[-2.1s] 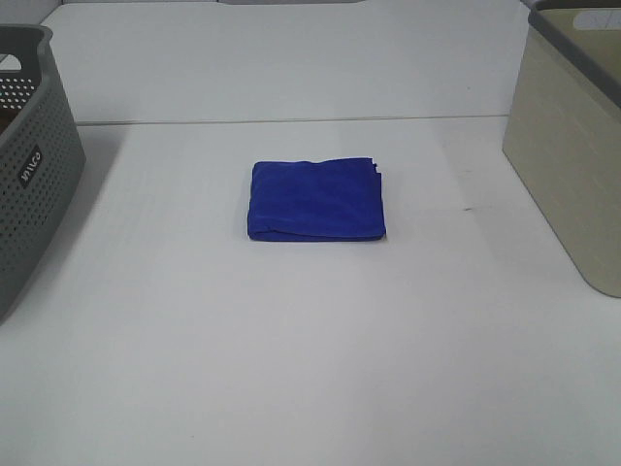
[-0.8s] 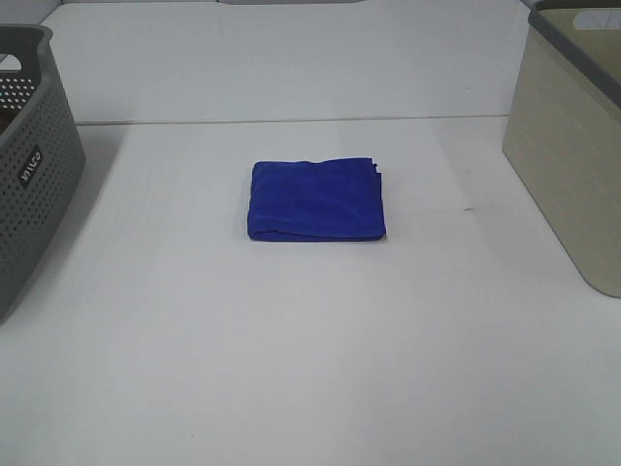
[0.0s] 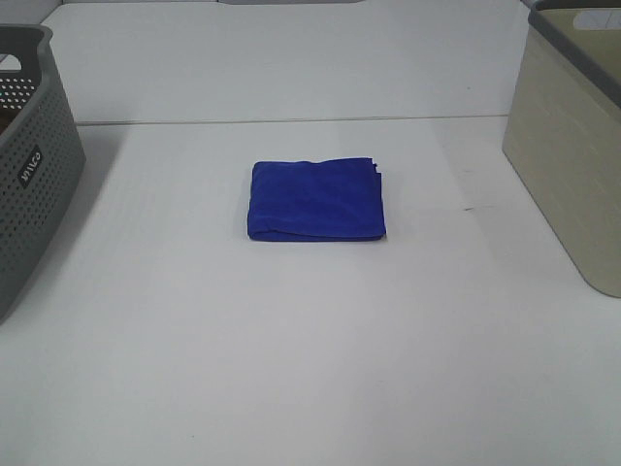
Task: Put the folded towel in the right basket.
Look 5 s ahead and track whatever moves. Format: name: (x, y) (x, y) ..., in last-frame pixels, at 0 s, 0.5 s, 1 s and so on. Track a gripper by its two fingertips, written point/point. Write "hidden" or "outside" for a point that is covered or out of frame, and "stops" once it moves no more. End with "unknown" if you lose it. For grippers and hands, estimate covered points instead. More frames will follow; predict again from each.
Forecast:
folded blue towel: (316, 200) (316, 200) (316, 200) (316, 200) (316, 200) (316, 200) (316, 200) (316, 200) (312, 201) (301, 202) (279, 205)
black robot gripper: outside outside outside outside outside outside (373, 104)/(451, 134) (344, 164)/(409, 189) (334, 187)/(392, 204) (309, 195)/(354, 200) (303, 207)/(320, 206)

